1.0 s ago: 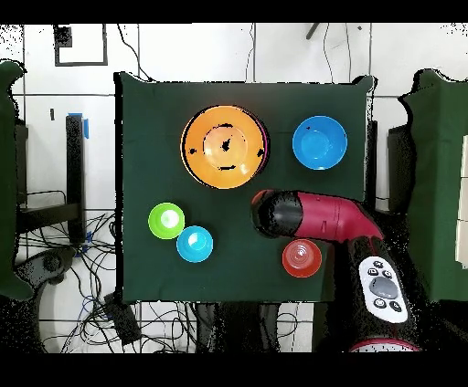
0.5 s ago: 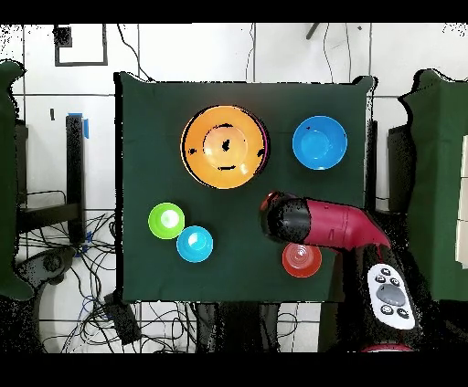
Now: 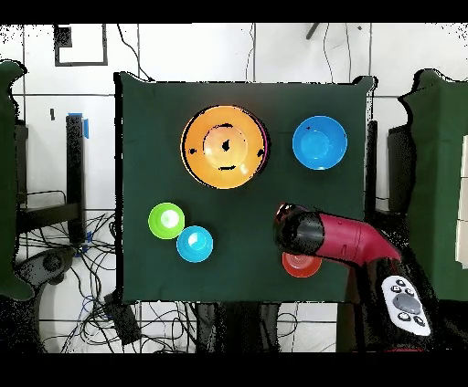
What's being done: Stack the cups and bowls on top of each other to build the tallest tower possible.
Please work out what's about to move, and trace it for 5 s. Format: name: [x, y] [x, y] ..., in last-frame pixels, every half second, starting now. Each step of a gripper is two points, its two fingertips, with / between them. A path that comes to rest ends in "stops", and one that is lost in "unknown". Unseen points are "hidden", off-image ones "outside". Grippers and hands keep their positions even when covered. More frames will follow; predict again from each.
red cup: [302, 258] [302, 258] [302, 258] [302, 258] [302, 258] [302, 258] [302, 258] [302, 258] [303, 258] [310, 258] [314, 255]
robot gripper: [281, 226]/[298, 229] [287, 240]/[303, 244] [285, 246]/[302, 251] [280, 252]/[297, 257] [277, 254]/[294, 259] [275, 254]/[292, 258] [274, 255]/[291, 258] [272, 259]/[290, 261] [278, 260]/[291, 262] [287, 260]/[295, 261] [293, 256]/[298, 256]

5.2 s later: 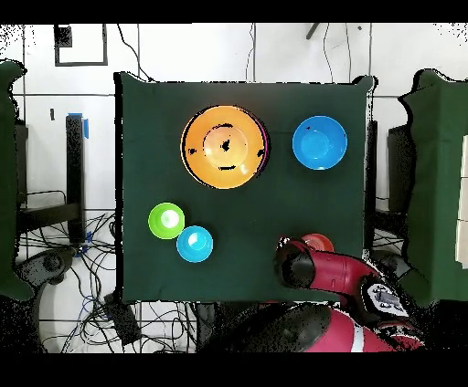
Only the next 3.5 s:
red cup: [315, 253] [316, 246] [316, 245] hidden hidden [306, 220] [286, 212] [259, 209]
robot gripper: [294, 253]/[299, 254] [294, 247]/[299, 248] [294, 245]/[299, 245] [292, 238]/[298, 238] [288, 229]/[293, 229] [283, 221]/[288, 221] [263, 213]/[268, 213] [235, 212]/[240, 211]

